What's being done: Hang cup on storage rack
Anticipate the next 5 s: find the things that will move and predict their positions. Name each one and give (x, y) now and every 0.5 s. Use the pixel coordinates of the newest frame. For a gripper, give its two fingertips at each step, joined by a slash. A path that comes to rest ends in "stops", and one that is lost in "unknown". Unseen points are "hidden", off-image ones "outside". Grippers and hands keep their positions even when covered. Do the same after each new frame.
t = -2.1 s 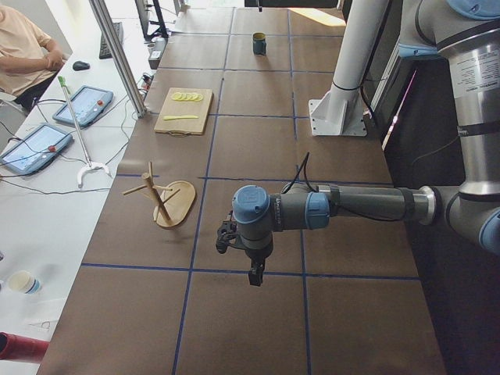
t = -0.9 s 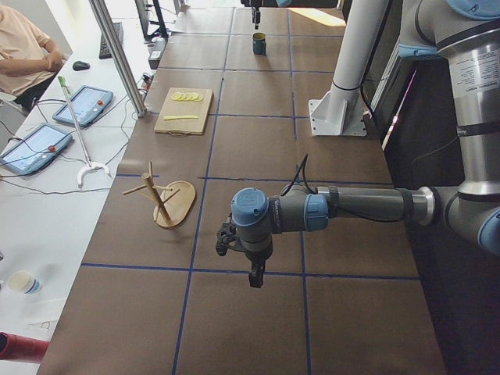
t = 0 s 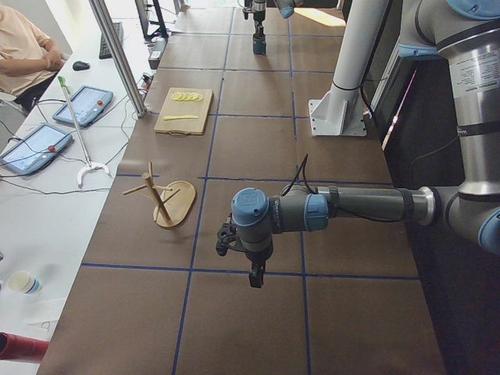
dark teal cup: (259, 44) (255, 51) (251, 58) (247, 65) (250, 81) (253, 98) (254, 106) stops
robot's right gripper: (260, 42)/(257, 35) (259, 42)/(259, 41) (256, 44)/(256, 44) (244, 60)/(244, 60) (243, 80)/(243, 80) (250, 97)/(250, 97) (250, 104)/(250, 103) (251, 105)/(250, 99) (247, 84)/(246, 74) (231, 57)/(228, 48) (237, 27)/(232, 20)

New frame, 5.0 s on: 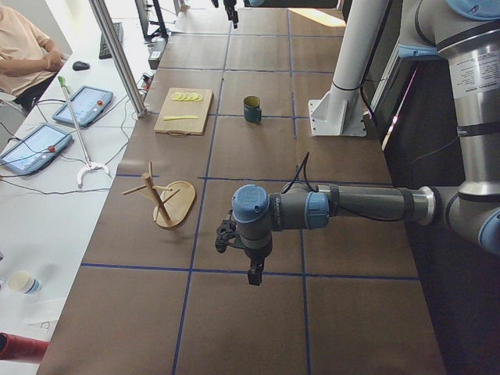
robot's left gripper: (258, 280)/(265, 253) (252, 275)/(259, 247) (232, 260)/(242, 234) (220, 231)/(235, 209) (218, 193)/(235, 176) (223, 159)/(239, 146) (240, 130)/(255, 121) (257, 118)/(271, 110) (255, 120)/(269, 112) (253, 120)/(266, 113) (255, 117)/(262, 113)
robot's right gripper: (236, 28)/(231, 21) (255, 13)/(252, 6) (261, 10)/(259, 4) (259, 9)/(257, 3) stops

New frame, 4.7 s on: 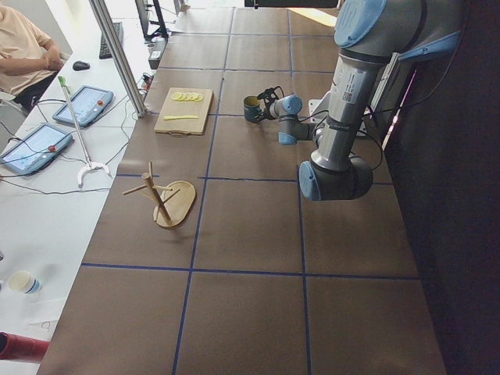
dark teal cup: (252, 109) (251, 102) (245, 94) (229, 86) (212, 77) (185, 84) (148, 109) (144, 133) (142, 151) (143, 160) (145, 168)
robot's left gripper: (254, 120)/(265, 113) (257, 114)/(260, 112) (255, 101)/(258, 99) (250, 89)/(253, 86) (233, 80)/(233, 75) (199, 72)/(196, 68) (159, 102)/(155, 100) (147, 128)/(143, 126) (154, 144)/(150, 142) (158, 158)/(154, 157) (160, 162)/(153, 160)

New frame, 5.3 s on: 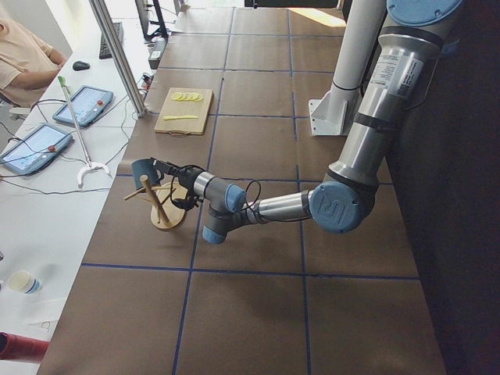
robot's left gripper: (165, 164)/(152, 160) (171, 160)/(155, 155) (195, 153)/(181, 144) (224, 162)/(218, 143) (220, 187)/(229, 163) (190, 214)/(205, 193) (173, 256)/(189, 237) (178, 301)/(197, 283) (219, 302)/(228, 274) (242, 288)/(243, 259) (248, 275)/(247, 247)

